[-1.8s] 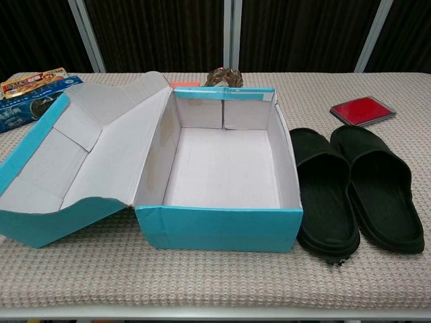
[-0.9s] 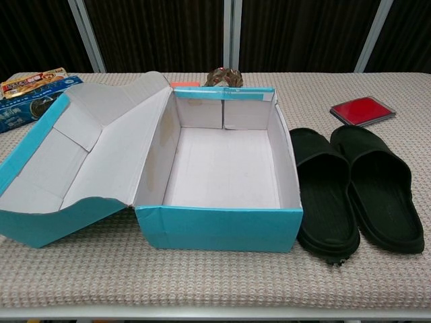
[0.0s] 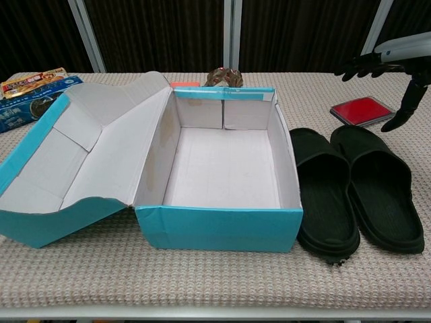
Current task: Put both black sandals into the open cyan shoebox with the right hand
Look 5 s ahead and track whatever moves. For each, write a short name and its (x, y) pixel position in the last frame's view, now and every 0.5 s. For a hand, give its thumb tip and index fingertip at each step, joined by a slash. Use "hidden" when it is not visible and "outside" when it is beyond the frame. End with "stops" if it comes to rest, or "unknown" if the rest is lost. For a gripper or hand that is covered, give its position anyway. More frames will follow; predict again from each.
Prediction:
black sandal: (323, 193) (323, 193) (323, 193) (323, 192) (323, 192) (326, 189) (343, 165) (367, 113) (317, 82) (226, 86) (206, 101)
right robot hand: (383, 130)/(335, 73) (352, 157)/(300, 112) (341, 160)/(294, 116) (335, 164)/(293, 124) (332, 162)/(291, 133) (333, 156)/(294, 128) (352, 127)/(313, 105) (382, 67)/(341, 53) (334, 34)/(303, 12) (250, 40)/(235, 13) (229, 66)/(227, 38)

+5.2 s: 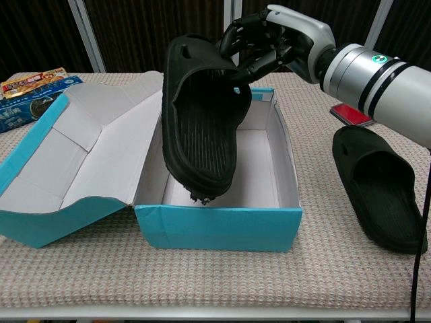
black sandal: (203, 115) (168, 116) (162, 130) (161, 140) (168, 148) (181, 154) (186, 161) stops
cyan shoebox with hinged lid: (157, 165) (157, 165) (157, 165) (155, 167) (156, 170) (160, 170) (162, 174) stops
right robot hand: (224, 81)/(224, 55) (192, 83)/(191, 58) (187, 102)/(185, 77) (186, 116)/(184, 92) (195, 132)/(193, 107) (207, 138)/(203, 115) (216, 150)/(199, 122) (217, 141)/(189, 71) (214, 120)/(182, 39) (292, 102)/(258, 15) (399, 132)/(357, 62)

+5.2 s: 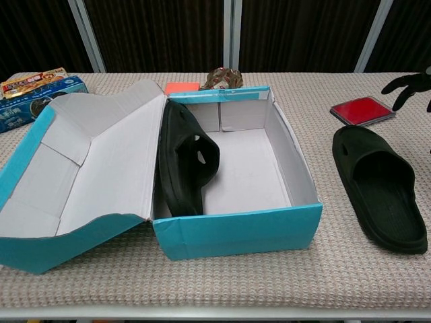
black sandal: (380, 188) (380, 188) (380, 188) (380, 189) (380, 190) (381, 191) (384, 194) (388, 189) (400, 152) (382, 65) (298, 78)
right robot hand: (430, 152)/(383, 92) (406, 157)/(362, 102) (387, 155)/(339, 105) (390, 164)/(334, 121) (389, 163)/(334, 121) (389, 165)/(336, 126) (389, 165)/(343, 136) (389, 157)/(345, 131) (404, 120)/(357, 93) (404, 20)/(375, 6) (315, 36)/(300, 8)

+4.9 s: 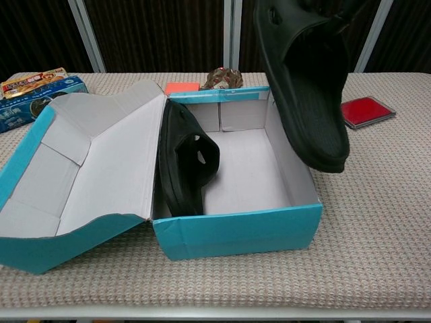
black sandal: (186, 162) (186, 162) (186, 162) (186, 162) (187, 162) (187, 162) (190, 163) (194, 164) (197, 165) (200, 165) (200, 166)
black sandal: (304, 75) (255, 96) (251, 129) (249, 134) (248, 143) (251, 150) (256, 155) (259, 161) (261, 166) (264, 170) (264, 172)
cyan shoebox with hinged lid: (162, 174) (162, 174) (162, 174) (163, 174) (164, 174) (164, 174) (167, 175) (169, 176) (171, 177) stops
right robot hand: (321, 33)/(304, 5) (276, 54)/(269, 25) (269, 92)/(265, 65) (267, 102)/(262, 78) (266, 116)/(258, 94) (269, 126)/(257, 103) (271, 131)/(247, 95) (276, 121)/(238, 56) (266, 130)/(228, 59) (244, 156)/(210, 91) (219, 145)/(188, 77)

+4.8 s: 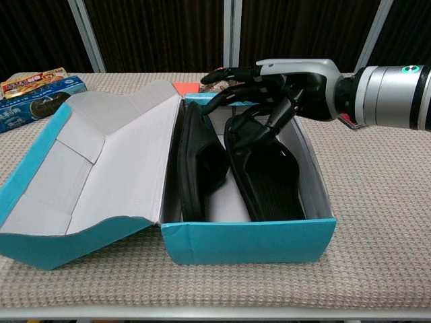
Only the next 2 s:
right robot hand: (234, 148)/(201, 81) (197, 141)/(169, 71) (203, 139)/(173, 67) (284, 84)/(253, 0) outside

